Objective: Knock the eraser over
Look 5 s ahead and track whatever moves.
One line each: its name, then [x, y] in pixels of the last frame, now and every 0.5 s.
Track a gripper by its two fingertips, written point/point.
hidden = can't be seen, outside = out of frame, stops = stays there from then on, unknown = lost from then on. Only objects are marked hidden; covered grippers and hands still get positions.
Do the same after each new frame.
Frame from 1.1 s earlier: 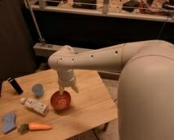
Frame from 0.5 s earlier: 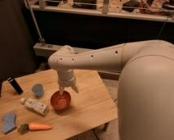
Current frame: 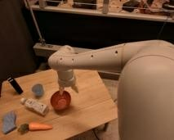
robot's right gripper: [61, 93]/[78, 91] [61, 93]/[78, 91] [61, 93]/[78, 91] [61, 93]/[78, 91] [60, 85]/[77, 83] [50, 77]/[66, 73] [38, 75]/[54, 68] [25, 75]/[40, 67] [12, 81]/[28, 70] [18, 76]/[26, 70] [26, 70]/[27, 69]

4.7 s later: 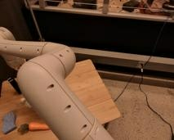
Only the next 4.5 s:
black and white eraser: [15, 86] [15, 86] [15, 86] [15, 86] [13, 88] [10, 92] [7, 95] [7, 100] stops
robot's right gripper: [22, 73]/[26, 70] [26, 70]/[27, 70] [28, 71]/[29, 70] [27, 72]/[28, 71] [22, 75]/[23, 74] [14, 79]/[15, 78] [6, 83]/[7, 83] [15, 76]/[16, 75] [23, 70]/[25, 69] [23, 70]/[25, 69]

